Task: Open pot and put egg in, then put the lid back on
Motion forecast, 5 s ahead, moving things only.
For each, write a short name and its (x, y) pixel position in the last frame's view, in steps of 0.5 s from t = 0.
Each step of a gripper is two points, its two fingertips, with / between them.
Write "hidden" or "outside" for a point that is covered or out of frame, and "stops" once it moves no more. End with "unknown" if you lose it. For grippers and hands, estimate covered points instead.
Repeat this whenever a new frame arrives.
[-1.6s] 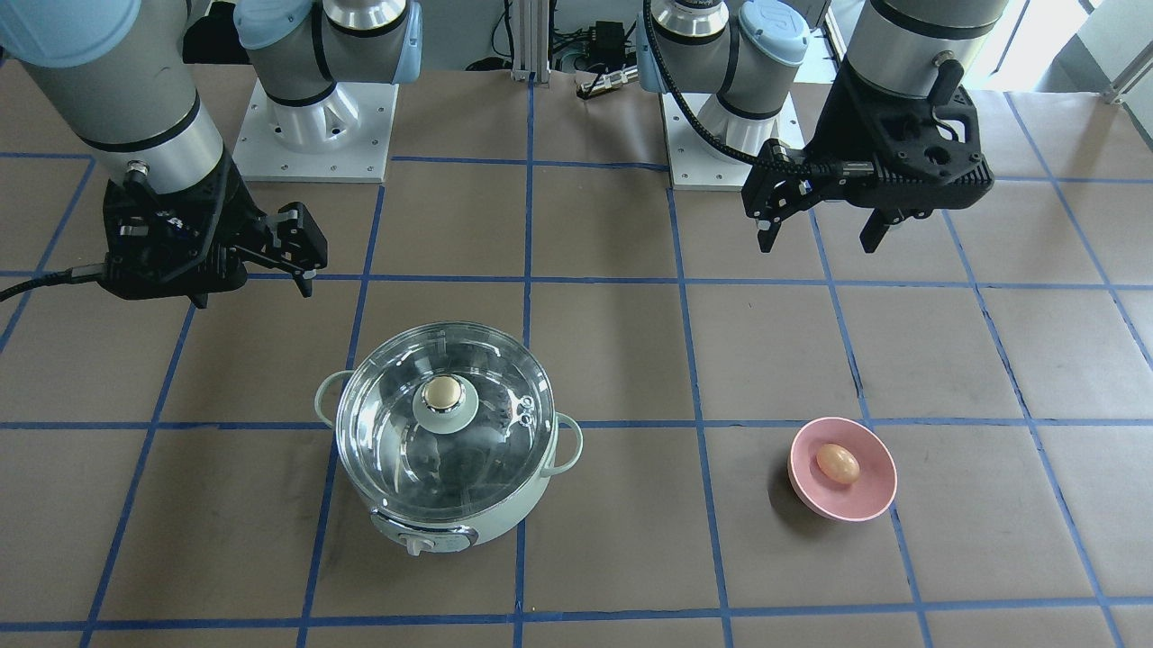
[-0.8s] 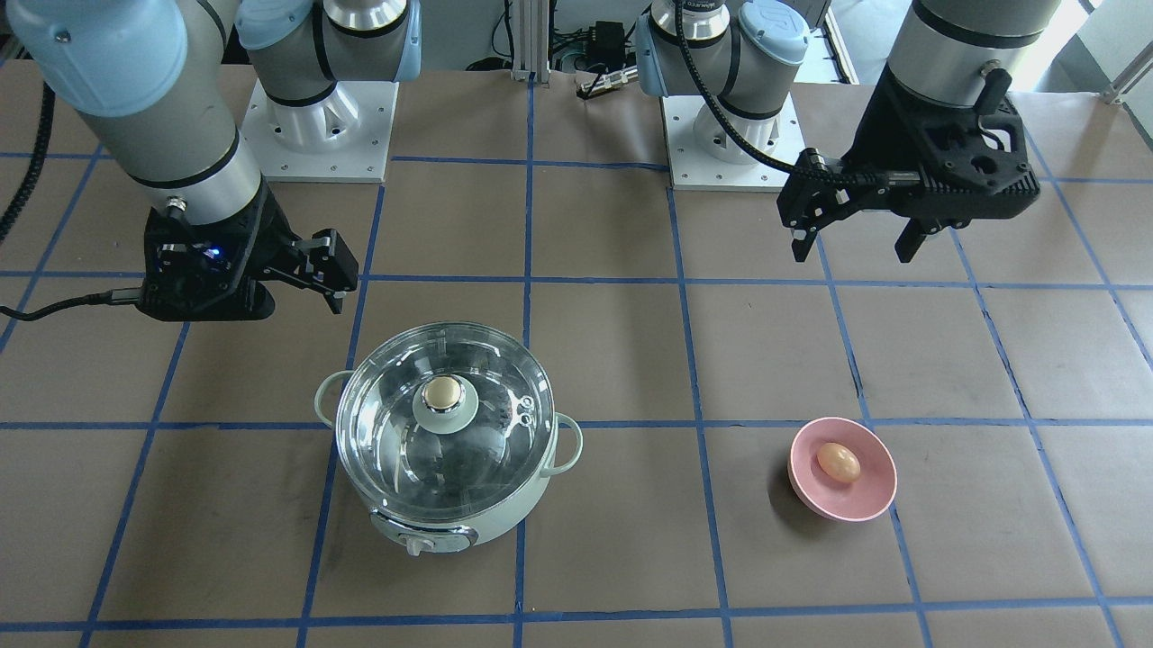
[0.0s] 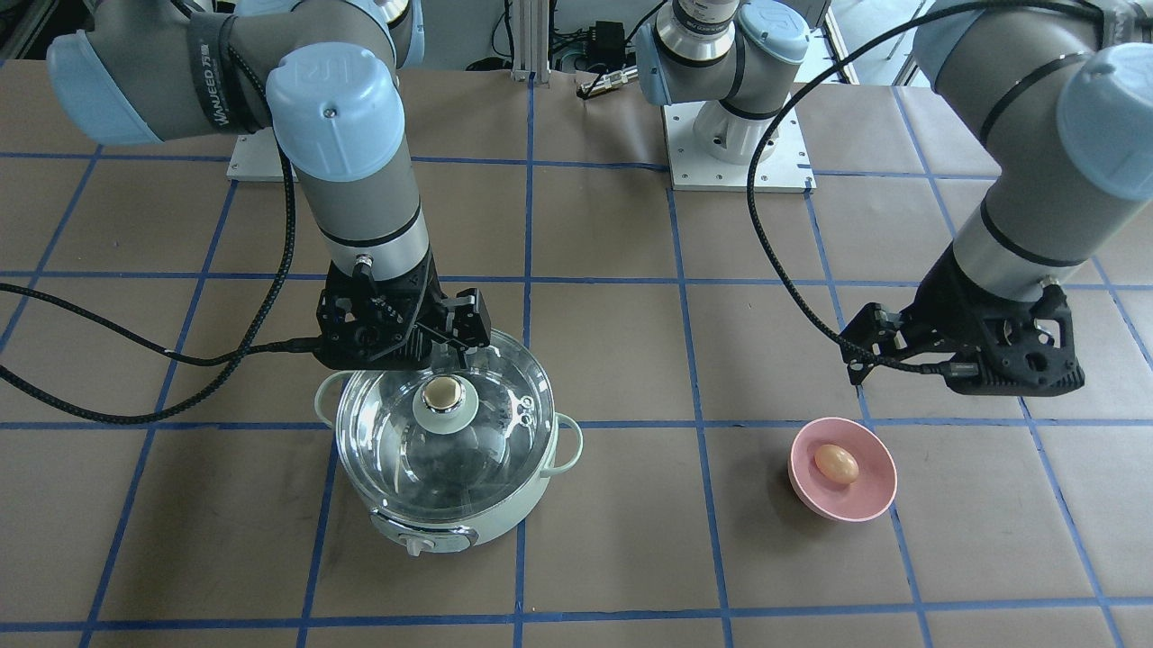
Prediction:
glass pot lid: (445, 418) (445, 418) (445, 418) (445, 418) (443, 418) (433, 421) (368, 423) (245, 422) (153, 421) stops
brown egg: (838, 463) (838, 463) (839, 463) (841, 465) (843, 467) (844, 470) (847, 473) (850, 475) (855, 470) (869, 441) (735, 414)
robot's left gripper: (942, 377)/(855, 376) (906, 418)/(833, 424) (883, 447)/(819, 460) (871, 449)/(809, 463) (863, 454)/(802, 467) (858, 456)/(798, 469) (850, 460)/(799, 471) (841, 462)/(810, 469) (868, 462)/(834, 469) (899, 432)/(860, 440) (759, 406)/(715, 408)
robot's right gripper: (461, 365)/(377, 364) (480, 387)/(400, 386) (484, 398)/(408, 399) (476, 402)/(417, 403) (470, 404)/(426, 405) (461, 401)/(416, 403) (401, 395)/(353, 399) (251, 394)/(197, 401) (173, 396)/(117, 407) stops

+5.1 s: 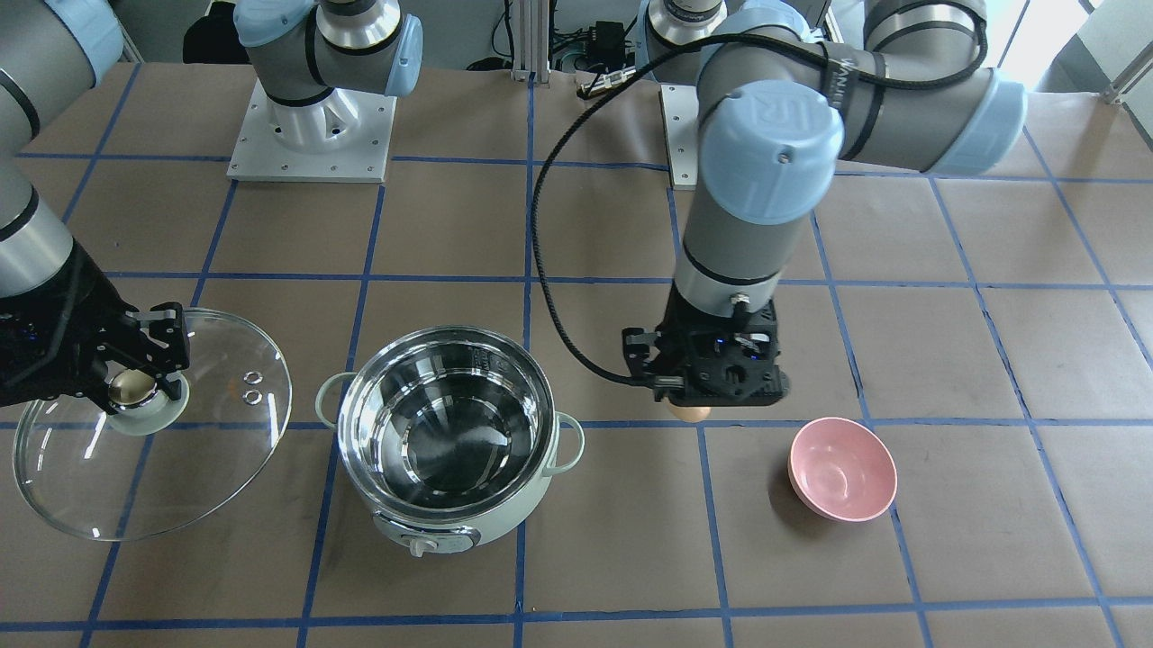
glass pot lid: (153, 421) (153, 421) (153, 420) (153, 419) (155, 419) (159, 418) (160, 416) (161, 415) (163, 414) (168, 411) (193, 406)
brown egg: (690, 407) (605, 415) (520, 423) (454, 428) (447, 428) (445, 430) (444, 431) (442, 432) (439, 428) stops
robot's left gripper: (709, 395)/(665, 396) (546, 371)/(503, 367) (499, 412)/(457, 407) (474, 422)/(435, 416) (463, 419)/(425, 412) (462, 420)/(425, 414) (464, 421)/(427, 415) (472, 419)/(424, 411) (478, 417)/(418, 407) (483, 406)/(408, 391) (562, 390)/(476, 376)
robot's right gripper: (174, 395)/(118, 407) (174, 394)/(118, 406) (175, 393)/(119, 406) (175, 393)/(119, 406) (177, 393)/(121, 406) (179, 392)/(124, 405) (181, 391)/(126, 404) (183, 389)/(128, 402) (184, 388)/(130, 401) (184, 388)/(130, 401) (208, 380)/(154, 391)

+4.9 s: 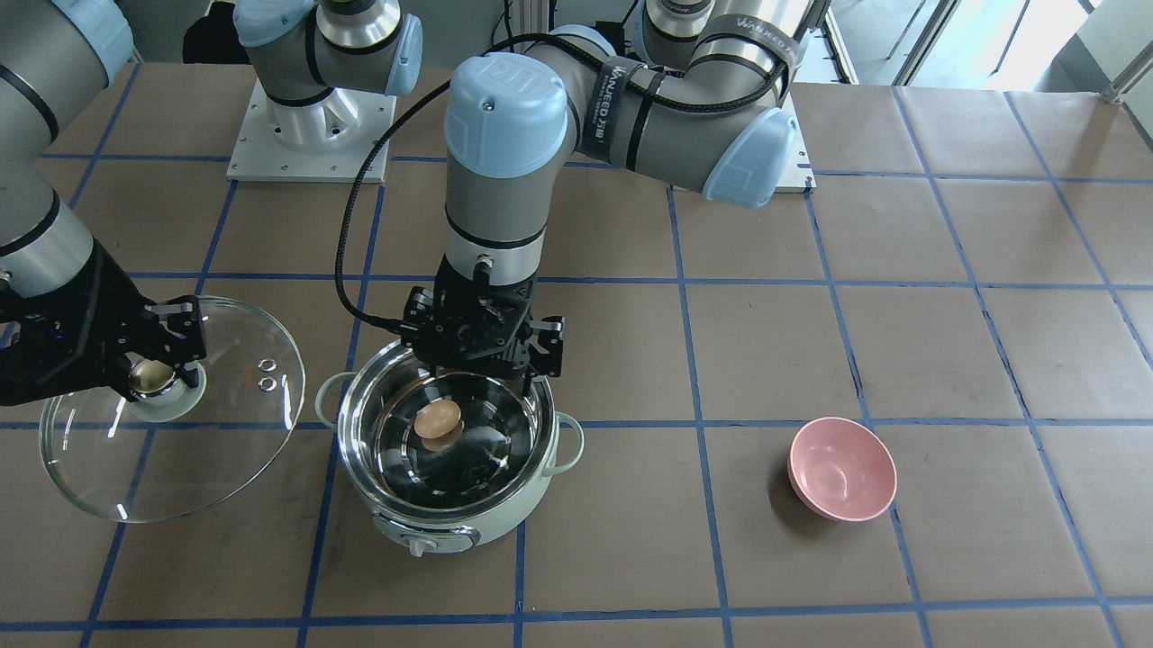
glass pot lid: (173, 407) (253, 403) (333, 400) (413, 396) (433, 406) (443, 410) stops
robot's left gripper: (521, 392)/(438, 375) (720, 388)/(627, 381) (855, 328)/(754, 326) (887, 327)/(791, 325) (838, 290)/(745, 283) (830, 284)/(739, 276) stops
robot's right gripper: (192, 383)/(138, 395) (296, 369)/(245, 377) (394, 362)/(346, 366) (432, 373)/(387, 376) (460, 387)/(417, 389) (463, 391)/(420, 394) stops

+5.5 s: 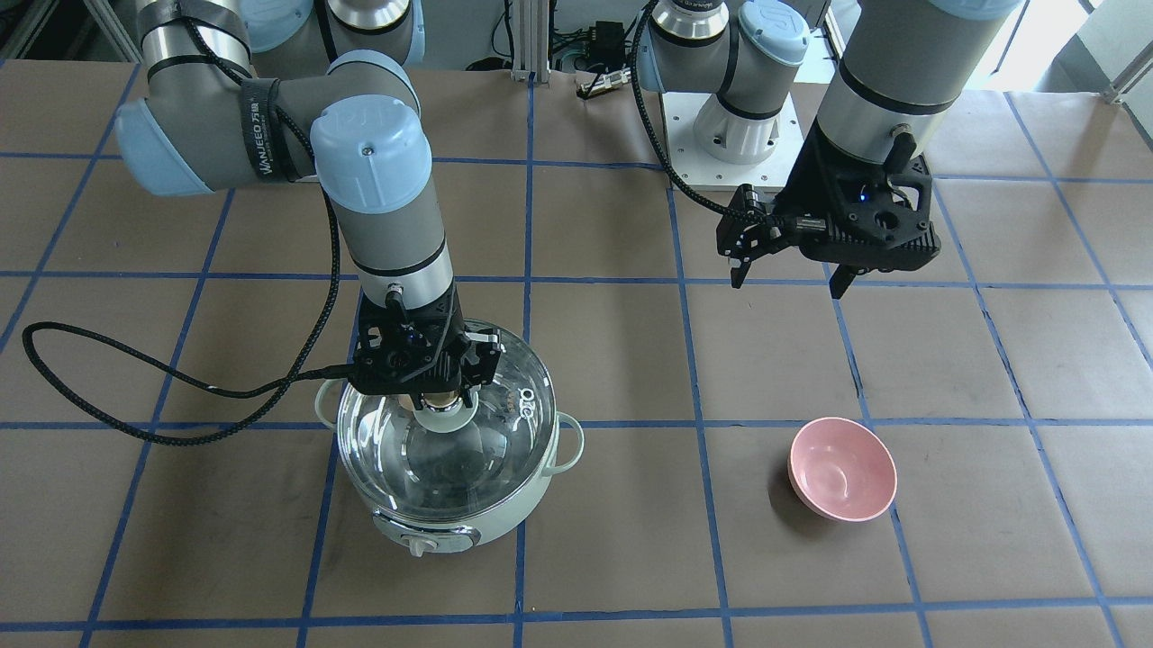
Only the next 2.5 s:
robot's right gripper: (467, 404)/(423, 406) (467, 404)/(423, 407) (478, 394)/(406, 400) (445, 338)/(360, 341) (364, 297)/(271, 294) (308, 280)/(211, 278)

